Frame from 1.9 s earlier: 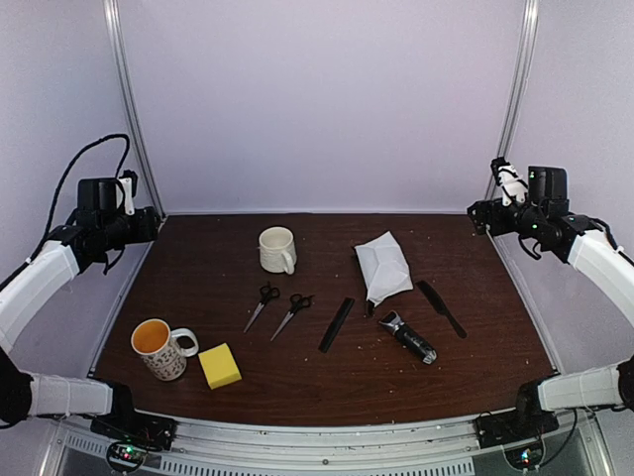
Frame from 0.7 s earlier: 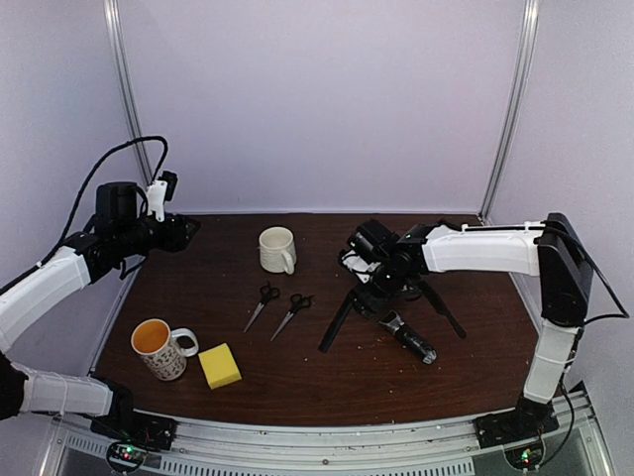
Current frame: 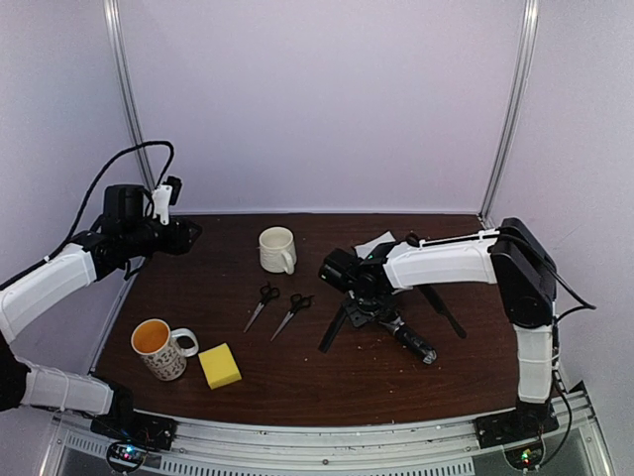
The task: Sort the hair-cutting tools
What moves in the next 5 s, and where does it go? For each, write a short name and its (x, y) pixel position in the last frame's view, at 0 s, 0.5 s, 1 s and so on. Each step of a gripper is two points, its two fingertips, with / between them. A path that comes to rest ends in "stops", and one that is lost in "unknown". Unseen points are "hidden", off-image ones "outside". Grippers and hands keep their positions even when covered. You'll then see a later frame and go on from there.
white zippered pouch: (383, 269) (382, 265) (332, 265) (334, 370) hidden hidden (315, 344) (315, 341) (316, 333) (320, 326) (325, 319)
robot's left gripper: (185, 227)/(202, 230) (188, 231)/(205, 234) (190, 214)/(210, 227) (265, 263)/(277, 295) (289, 305)/(303, 335) (316, 322)/(329, 352) (313, 327)/(319, 351) (314, 317)/(318, 338) (315, 310)/(318, 327) (308, 305)/(308, 306) (311, 298)/(311, 299)
robot's right gripper: (360, 317)/(379, 307) (375, 304)/(376, 304) (382, 266)/(383, 265) (366, 335)/(366, 335) (376, 333)/(376, 332) (376, 341)/(376, 341) (373, 345)/(373, 345) (372, 346)/(373, 346) (371, 351)/(372, 351) (369, 344)/(370, 344) (388, 313)/(394, 308)

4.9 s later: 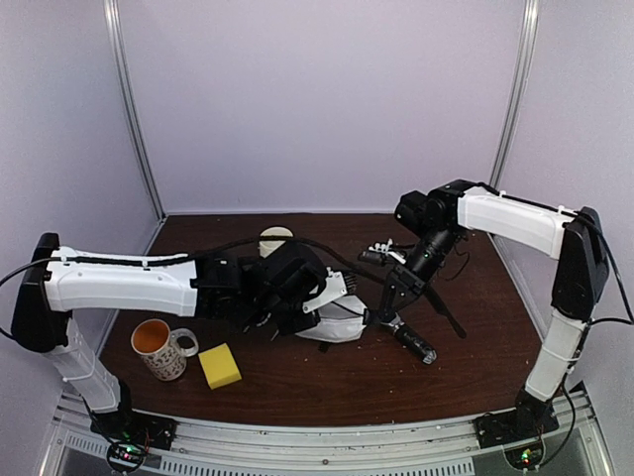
white zippered pouch: (327, 319) (317, 320) (306, 321) (304, 320) (307, 315) (323, 325) (328, 334) (331, 341) (329, 341) (323, 341) (326, 347)
black and silver hair clipper: (408, 337) (408, 338) (407, 338) (406, 338) (416, 314) (413, 274) (380, 288) (356, 296) (356, 295) (356, 307) (356, 311)
robot's left gripper: (310, 299)/(311, 300) (296, 314)/(297, 315) (287, 312)/(288, 312) (284, 311)/(285, 312) (289, 304)/(290, 305) (307, 317)/(308, 317) (316, 322)/(316, 322) (314, 327)/(315, 327) (314, 332)/(314, 332) (315, 335)/(315, 336) (321, 340)/(322, 341)
robot's right gripper: (383, 315)/(390, 311) (432, 328)/(442, 310) (414, 353)/(422, 329) (415, 354)/(421, 337) (437, 327)/(441, 309) (431, 270)/(428, 248) (404, 283)/(392, 264) (386, 280)/(373, 263) (384, 281)/(371, 266) (382, 284)/(367, 271) (381, 295)/(365, 284)

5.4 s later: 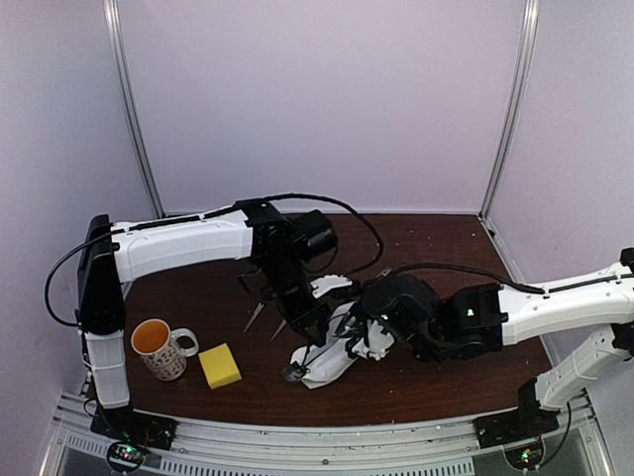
white zippered pouch: (328, 348) (329, 355) (328, 355) (329, 355) (331, 357) (329, 361) (327, 361) (318, 358) (319, 360) (323, 359) (324, 357)
black and silver hair clipper: (361, 310) (357, 316) (353, 313) (353, 316) (354, 321) (343, 331) (340, 335) (331, 347) (337, 361) (342, 368) (341, 366)
robot's left gripper: (322, 346)/(322, 346) (319, 347)/(319, 348) (320, 347)/(320, 347) (321, 346)/(322, 346) (322, 347)/(323, 347) (322, 348)/(323, 348) (319, 348)/(320, 349) (315, 339)/(315, 339) (315, 342)/(316, 342) (319, 335)/(319, 336) (285, 281)/(297, 306)
robot's right gripper: (381, 295)/(365, 285) (372, 302)/(358, 292) (369, 302)/(357, 291) (371, 304)/(358, 295) (375, 310)/(362, 301) (360, 316)/(346, 307) (360, 326)/(347, 314) (335, 328)/(324, 315) (345, 337)/(337, 308) (365, 326)/(365, 299) (381, 343)/(388, 325)

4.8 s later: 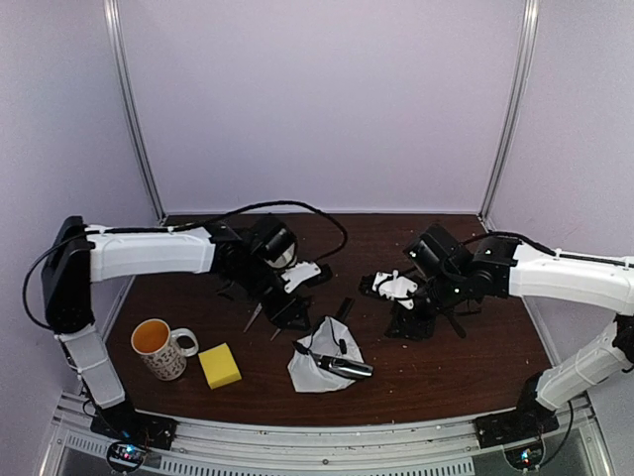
white zippered pouch: (324, 357) (324, 357) (324, 357) (324, 357) (324, 358) (324, 359) (325, 359) (325, 358) (323, 353) (324, 343) (334, 337)
robot's left gripper: (302, 319)/(309, 329) (298, 315)/(304, 344) (323, 334)/(324, 364) (336, 347)/(334, 371) (324, 343)/(324, 368) (341, 343)/(340, 371) (351, 348)/(349, 372) (348, 355)/(345, 380) (347, 345)/(346, 363) (327, 325)/(330, 342) (324, 308)/(334, 333)
robot's right gripper: (385, 335)/(391, 314) (352, 346)/(358, 333) (346, 348)/(346, 347) (345, 341)/(354, 333) (342, 354)/(352, 344) (344, 344)/(345, 343) (350, 339)/(351, 339) (351, 341)/(351, 341) (365, 337)/(366, 337) (377, 330)/(378, 330) (383, 321)/(384, 321)

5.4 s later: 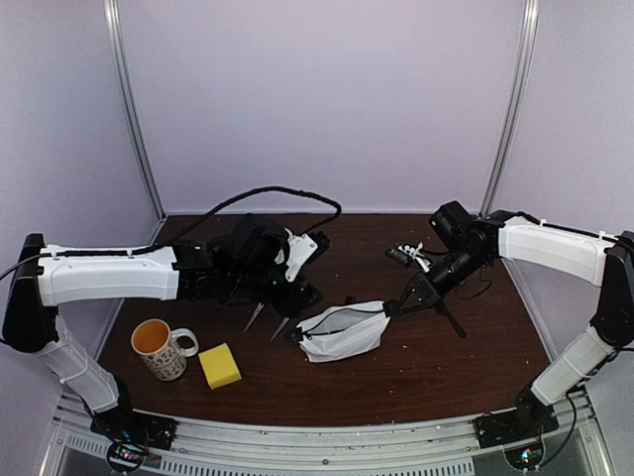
white zippered pouch: (343, 331) (345, 332) (354, 329) (362, 334) (371, 339) (367, 346) stops
black-handled scissors with finger rest: (292, 314) (292, 314) (292, 314) (292, 314) (292, 314) (292, 314) (292, 314) (292, 314) (289, 312) (318, 315) (350, 319)
robot's left gripper: (304, 281)/(323, 299) (289, 330)/(305, 339) (304, 339)/(305, 339) (337, 299)/(337, 299) (328, 330)/(329, 330) (310, 333)/(317, 340) (281, 297)/(296, 309) (283, 304)/(297, 314) (293, 307)/(297, 310) (306, 253)/(310, 256) (392, 315)/(393, 320)
robot's right gripper: (397, 311)/(397, 311) (398, 313)/(398, 313) (405, 306)/(405, 306) (436, 287)/(436, 287) (433, 305)/(433, 305) (419, 319)/(420, 319) stops

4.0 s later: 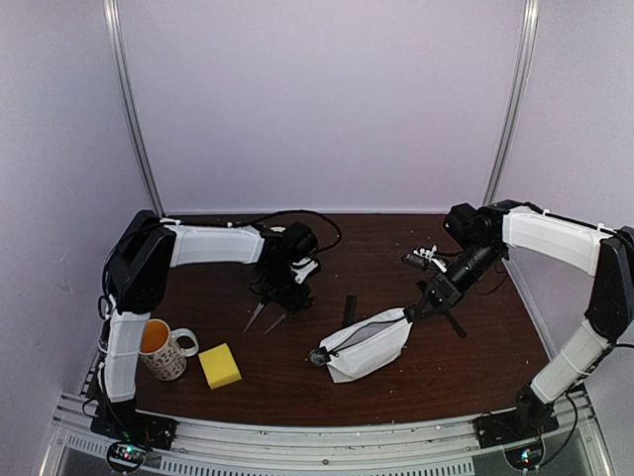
black-handled scissors with finger rest: (288, 312) (320, 316) (352, 319) (375, 322) (372, 334) (364, 336) hidden hidden hidden hidden hidden
robot's left gripper: (293, 307)/(297, 310) (309, 251)/(312, 254) (394, 317)/(394, 322) (399, 312)/(399, 317) (376, 332)/(376, 338) (367, 331)/(367, 341) (366, 313)/(371, 330) (292, 279)/(305, 289) (258, 288)/(274, 296) (259, 290)/(273, 297) (258, 293)/(272, 300)

